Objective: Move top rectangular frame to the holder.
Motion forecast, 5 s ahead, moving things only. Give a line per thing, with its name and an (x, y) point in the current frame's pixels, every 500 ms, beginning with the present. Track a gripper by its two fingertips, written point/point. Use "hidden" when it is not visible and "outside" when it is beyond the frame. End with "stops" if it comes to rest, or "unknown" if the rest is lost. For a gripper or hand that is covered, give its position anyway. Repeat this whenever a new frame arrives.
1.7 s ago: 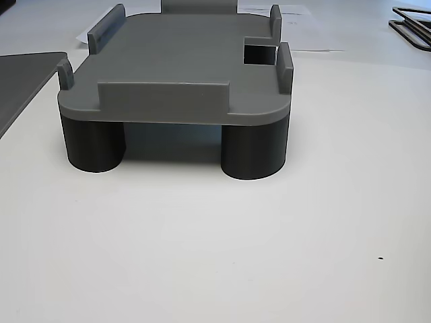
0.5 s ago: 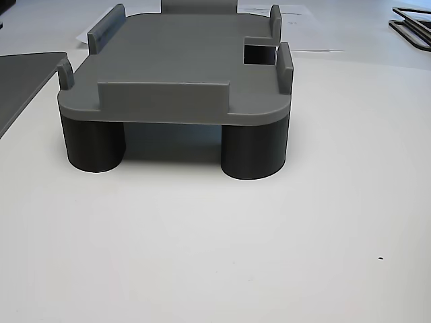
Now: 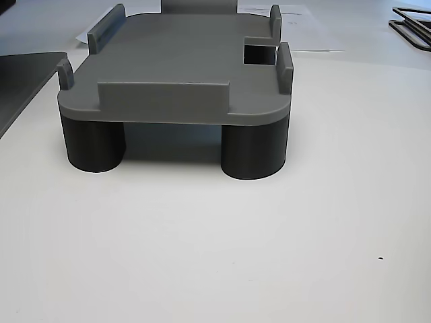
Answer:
black rectangular frame with beige tape: hidden hidden hidden (173, 3) (177, 12) (180, 21) (178, 30) (178, 38) (180, 43) (181, 49) (181, 51)
black robot gripper: outside outside outside (96, 25)/(114, 19) (89, 38)/(107, 32) (83, 51)/(102, 45) (79, 58)/(98, 52) outside outside outside outside

